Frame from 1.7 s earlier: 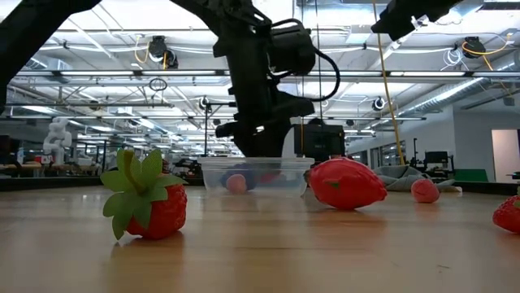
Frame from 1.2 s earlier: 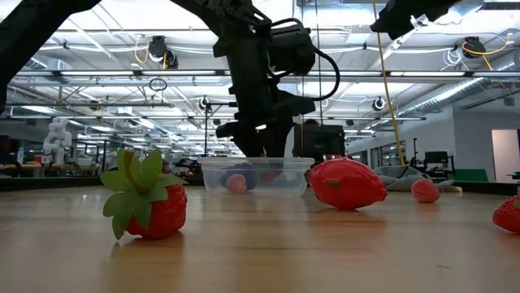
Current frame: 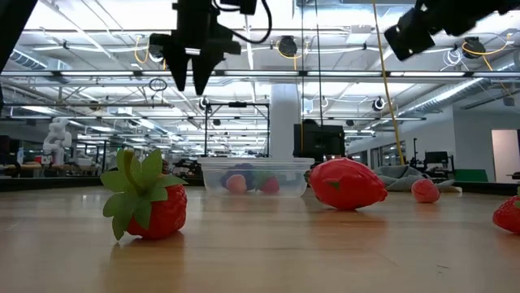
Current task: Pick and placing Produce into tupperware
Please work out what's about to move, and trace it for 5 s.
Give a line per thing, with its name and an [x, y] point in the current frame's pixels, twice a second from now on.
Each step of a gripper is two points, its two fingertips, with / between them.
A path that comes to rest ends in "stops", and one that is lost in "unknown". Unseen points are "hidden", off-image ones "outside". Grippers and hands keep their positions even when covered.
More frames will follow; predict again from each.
small pink-red toy fruit: [425, 191] [425, 191] [425, 191] [425, 191] [427, 191] [433, 192] [430, 190] [350, 118] [286, 89] [275, 130] [284, 150]
robot's left gripper: [181, 91]/[198, 95] [179, 94]/[195, 99] [177, 95]/[191, 100] [156, 61]/[172, 63] [150, 51]/[167, 51] [150, 51]/[167, 51] [150, 51]/[167, 51] [150, 50]/[166, 51] [147, 52]/[163, 54] stops
robot's right gripper: [423, 23]/[396, 42] [445, 120]/[420, 131] [445, 151]/[422, 155] [439, 181]/[417, 181] [431, 191]/[410, 190] [432, 190]/[418, 190] [426, 186]/[413, 186] [353, 117]/[342, 119] [278, 78]/[274, 78] [270, 131]/[266, 130] [285, 151]/[281, 149]

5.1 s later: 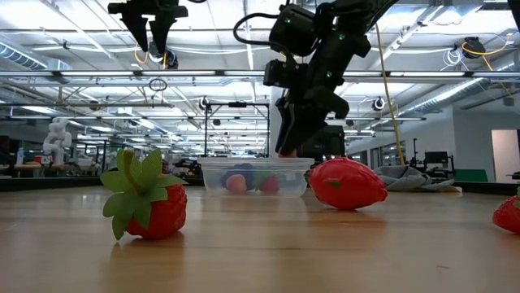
small pink-red toy fruit: [287, 152] [288, 172] [288, 172] [288, 172] [288, 173] [288, 184] stops
robot's right gripper: [285, 151]/[281, 149] [285, 164]/[281, 162] [285, 163]/[281, 161] [285, 163]/[281, 161] [285, 164]/[281, 161] [279, 152]/[272, 147] [341, 90]/[324, 96] [361, 88]/[347, 103] [352, 91]/[342, 112] [328, 76]/[320, 99] [323, 74]/[316, 102]

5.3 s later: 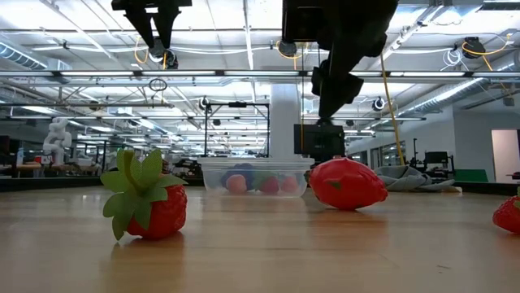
robot's right gripper: [336, 77]/[326, 112] [340, 75]/[326, 112] [339, 86]/[329, 116] [347, 98]/[337, 112] [328, 127]/[323, 133] [329, 127]/[322, 132] [315, 121]/[311, 129] [342, 120]/[327, 127] [336, 123]/[329, 130] [340, 142]/[337, 149] [342, 168]/[339, 171]

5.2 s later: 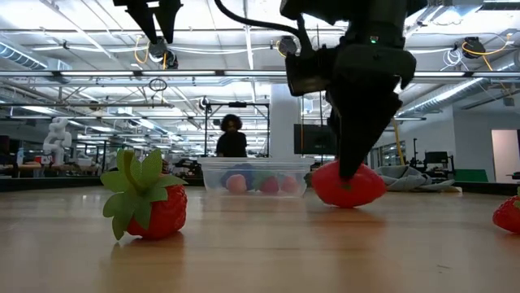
large red oval toy fruit: [346, 183] [349, 182] [343, 171] [309, 124] [276, 120] [277, 144] [275, 160] [274, 163] [275, 164] [276, 167] [278, 177]
robot's left gripper: [156, 44]/[171, 44] [156, 44]/[171, 44] [156, 44]/[171, 44] [156, 44]/[171, 44] [156, 44]/[171, 44] [156, 44]/[171, 44] [156, 44]/[171, 44] [156, 44]/[171, 44] [156, 44]/[171, 44] [154, 48]/[169, 49] [146, 63]/[159, 68]
robot's right gripper: [348, 174]/[344, 177] [356, 188]/[351, 189] [358, 187]/[353, 189] [307, 111]/[304, 124] [275, 119]/[276, 125] [278, 145]/[278, 147] [281, 168]/[280, 167] stops

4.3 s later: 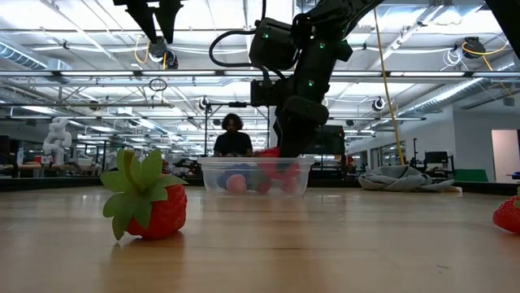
large red oval toy fruit: [275, 164] [277, 173] [278, 179] stops
robot's left gripper: [156, 44]/[171, 44] [147, 63]/[160, 67] [145, 64]/[158, 69] [148, 65]/[159, 69] [187, 29]/[197, 11] [165, 18]/outside [152, 50]/outside [171, 90]/[190, 48] [130, 101]/[176, 58] [137, 157]/[184, 132] [134, 195]/[184, 175]
robot's right gripper: [283, 168]/[280, 167] [284, 168]/[280, 167] [278, 139]/[270, 138] [291, 20]/[287, 39] outside outside outside outside outside stops

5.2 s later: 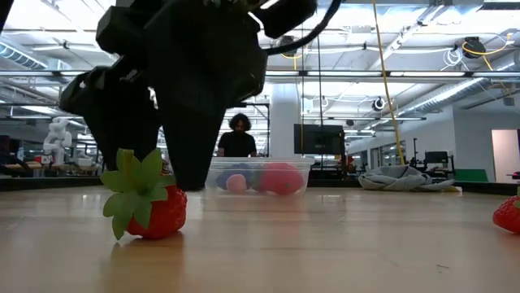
toy strawberry with large leaves: [146, 198] [145, 199] [149, 199] [155, 194] [175, 130] [208, 55] [242, 103] [235, 133] [229, 138] [227, 142] [230, 154]
robot's left gripper: [133, 206]/[183, 189] [130, 226]/[179, 212] [152, 222]/[185, 213] [162, 220]/[191, 211] [171, 135]/[193, 123] [212, 65]/[227, 55] [253, 103]/[263, 97] [239, 143]/[249, 140] [228, 144]/[239, 141] [230, 149]/[240, 146] [232, 162]/[243, 160]
robot's right gripper: outside outside outside outside outside outside outside outside outside/[309, 0] outside/[310, 16] outside/[310, 16]

